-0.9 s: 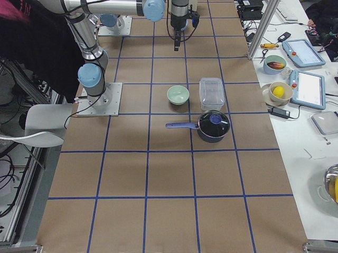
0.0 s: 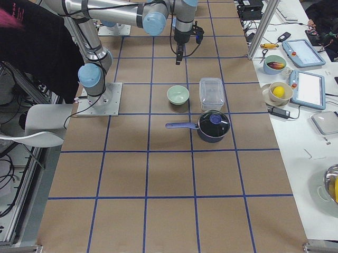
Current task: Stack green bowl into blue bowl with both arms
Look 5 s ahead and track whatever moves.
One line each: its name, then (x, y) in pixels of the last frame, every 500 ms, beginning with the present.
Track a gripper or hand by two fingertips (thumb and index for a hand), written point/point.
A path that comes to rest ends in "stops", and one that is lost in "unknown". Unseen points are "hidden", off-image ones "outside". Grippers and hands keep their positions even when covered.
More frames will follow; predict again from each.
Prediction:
green bowl: (178, 95) (178, 95) (178, 95) (178, 95) (179, 94) (181, 91) (182, 87) (180, 79) (179, 74) (179, 72) (181, 65)
blue bowl: (179, 24) (179, 24) (179, 24) (179, 24) (179, 24) (179, 25) (178, 26) hidden hidden (184, 55) hidden
right gripper: (178, 65)/(178, 61) (184, 84)/(184, 79) (189, 102)/(190, 98) (184, 106)/(185, 101) (182, 106)/(183, 101) (183, 103)/(183, 100) (183, 98)/(184, 96) (183, 90)/(183, 88) (182, 86)/(183, 84) (182, 84)/(182, 82) (184, 76)/(184, 74)
left gripper: outside outside outside (179, 22)/(180, 18) (179, 24)/(180, 21) (179, 28)/(180, 26) (180, 34)/(180, 32) (182, 43)/(182, 41) (185, 42)/(185, 40) (188, 34)/(188, 32) outside
human hand: outside outside outside outside outside outside (49, 47)/(54, 49) (28, 28)/(32, 31) (17, 16)/(21, 19) (14, 9)/(18, 12) (33, 23)/(38, 26)

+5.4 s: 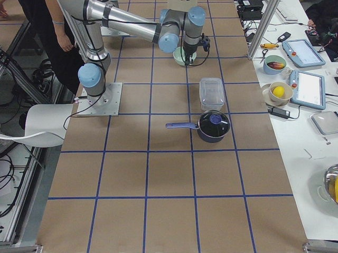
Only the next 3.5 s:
right gripper: (187, 65)/(187, 63) (187, 62)/(188, 59) (188, 58)/(188, 56) (188, 56)/(188, 53) (191, 57)/(191, 53) (192, 57)/(192, 53) (183, 53)/(184, 49) (178, 51)/(179, 47)
human hand: (64, 49)/(70, 50) outside outside outside outside (43, 84)/(49, 84) outside outside

